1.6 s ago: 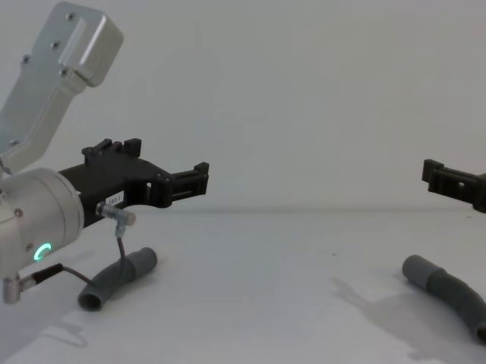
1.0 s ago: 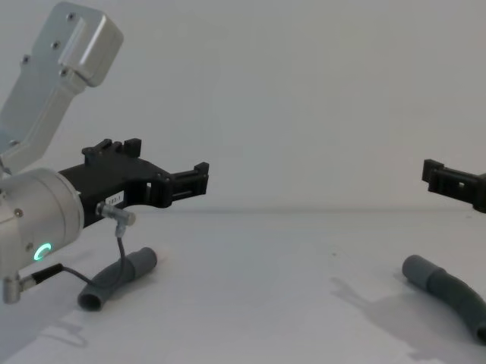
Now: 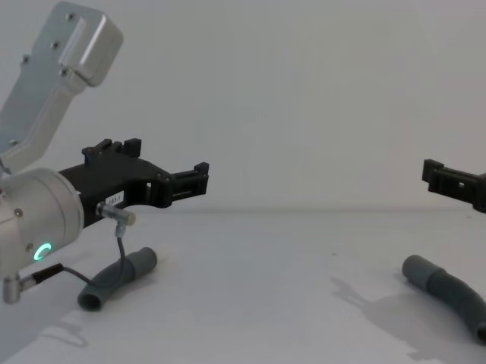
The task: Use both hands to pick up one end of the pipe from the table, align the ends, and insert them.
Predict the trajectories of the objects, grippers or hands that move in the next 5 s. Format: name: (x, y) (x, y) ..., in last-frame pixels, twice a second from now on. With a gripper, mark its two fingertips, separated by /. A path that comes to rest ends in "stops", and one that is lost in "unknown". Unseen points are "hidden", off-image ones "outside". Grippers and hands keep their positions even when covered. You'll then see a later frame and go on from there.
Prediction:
left gripper: (204, 178)/(134, 149) (203, 180)/(134, 151) (202, 181)/(133, 152) (194, 186)/(125, 159) (173, 194)/(108, 173) (155, 213)/(96, 194) (144, 231)/(85, 213) (141, 247)/(85, 229) (147, 261)/(93, 244) (150, 275)/(100, 258) (150, 280)/(102, 262)

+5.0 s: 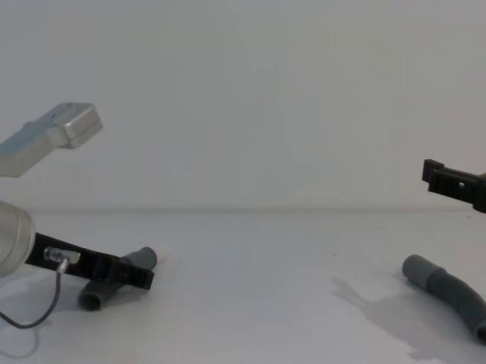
gray hose with white connector: (123, 274) (121, 273) (119, 273) (122, 269) (125, 266) (130, 256) (140, 221) (144, 197) (160, 172) (177, 152) (188, 152)
left gripper: (150, 280)/(102, 262) (140, 279)/(111, 266) (131, 278)/(120, 269) (135, 274)/(123, 265) (138, 270)/(126, 262) (144, 260)/(131, 251) (155, 227)/(143, 217) (158, 204)/(145, 193) (172, 180)/(158, 169) (187, 162)/(172, 149) (199, 161)/(184, 148)
right gripper: (433, 180)/(427, 170) (433, 180)/(427, 170) (433, 180)/(427, 170) (433, 180)/(427, 170) (433, 180)/(427, 170) (433, 180)/(427, 170) (434, 184)/(427, 173) (443, 203)/(435, 195) (449, 219)/(443, 215) (439, 225)/(445, 222) (433, 233)/(443, 230)

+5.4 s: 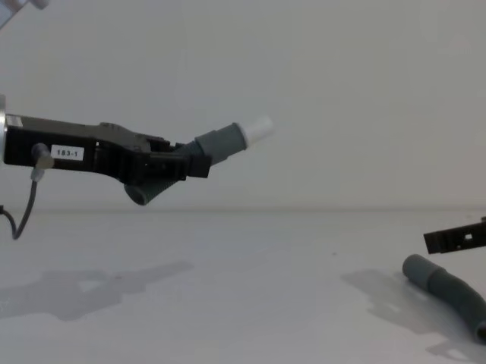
gray hose with white connector: (197, 155) (208, 145) (212, 141) (212, 140) (213, 140) (213, 140) (213, 140) (217, 144) (224, 151) (230, 158) (234, 162)
gray hose with gray cuff: (451, 293) (451, 293) (451, 293) (451, 293) (451, 293) (449, 294) (444, 295) (444, 283) (445, 262) (446, 242) (450, 213)
left gripper: (207, 166)/(191, 152) (216, 156)/(202, 142) (219, 154)/(205, 138) (220, 153)/(206, 137) (221, 153)/(206, 137) (221, 152)/(207, 136) (221, 152)/(207, 136) (223, 158)/(210, 140) (227, 166)/(216, 146) (230, 175)/(222, 151) (233, 180)/(225, 155)
right gripper: (429, 243)/(440, 239) (424, 259)/(438, 253) (420, 280)/(439, 270) (417, 287)/(441, 276) (415, 295)/(443, 282) (419, 298)/(444, 286) (428, 299)/(443, 289) (435, 289)/(445, 277) (440, 273)/(449, 257) (445, 257)/(453, 236) (452, 228)/(454, 205)

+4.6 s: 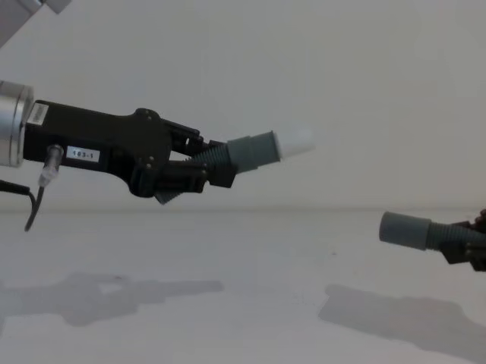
gray hose with gray cuff: (446, 237) (451, 207) (447, 179) (428, 154) (412, 141) (399, 136) (390, 132) (386, 129) (387, 128) stops
right gripper: (446, 253)/(453, 232) (454, 222)/(455, 198) (450, 193)/(447, 167) (430, 168)/(425, 141) (414, 155)/(409, 128) (402, 150)/(396, 123) (392, 146)/(386, 118) (388, 144)/(382, 115) (389, 142)/(383, 114) stops

